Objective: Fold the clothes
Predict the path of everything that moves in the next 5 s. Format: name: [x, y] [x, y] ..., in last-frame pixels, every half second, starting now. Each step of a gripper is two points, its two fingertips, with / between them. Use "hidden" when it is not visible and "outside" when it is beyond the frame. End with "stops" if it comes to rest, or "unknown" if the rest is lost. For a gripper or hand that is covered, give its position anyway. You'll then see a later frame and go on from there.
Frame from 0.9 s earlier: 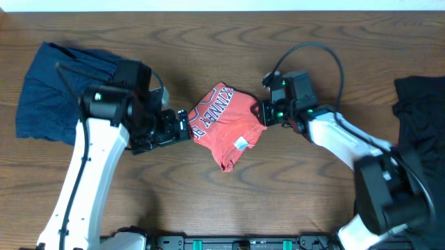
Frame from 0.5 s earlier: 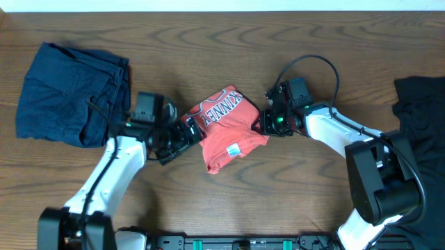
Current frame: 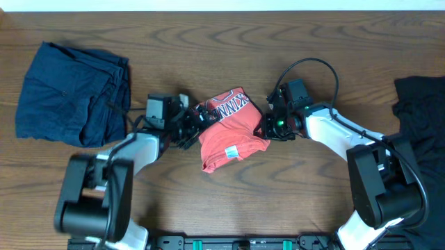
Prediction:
red printed t-shirt: [230, 128] [234, 131] [207, 110] [115, 78] [76, 102] [68, 106] stops
robot's left gripper: [206, 133]/[222, 118] [226, 138]/[230, 135] [200, 108]/[200, 107] [72, 83]/[74, 81] [73, 159]/[84, 131] [40, 128]/[65, 104] [97, 126]/[141, 127] [94, 143]/[138, 141] stops
robot's right gripper: [254, 133]/[261, 134] [254, 133]/[261, 134] [271, 111]/[277, 111] [271, 111]/[276, 111] [269, 111]/[274, 112] [273, 114]/[278, 113] [296, 129]/[335, 112] [302, 155]/[340, 139] [328, 145]/[374, 134] [331, 142]/[376, 137] [319, 140]/[359, 135]

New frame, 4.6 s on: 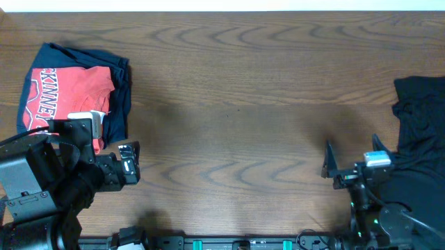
robot's left gripper: [94, 143]/[139, 142] [94, 143]/[139, 142] [94, 143]/[139, 142] [94, 143]/[138, 141] [92, 109]/[141, 116] [105, 134]/[151, 141] [117, 135]/[159, 143] [131, 136]/[167, 143] stops
robot's right gripper: [328, 141]/[370, 136] [319, 140]/[358, 135] stops

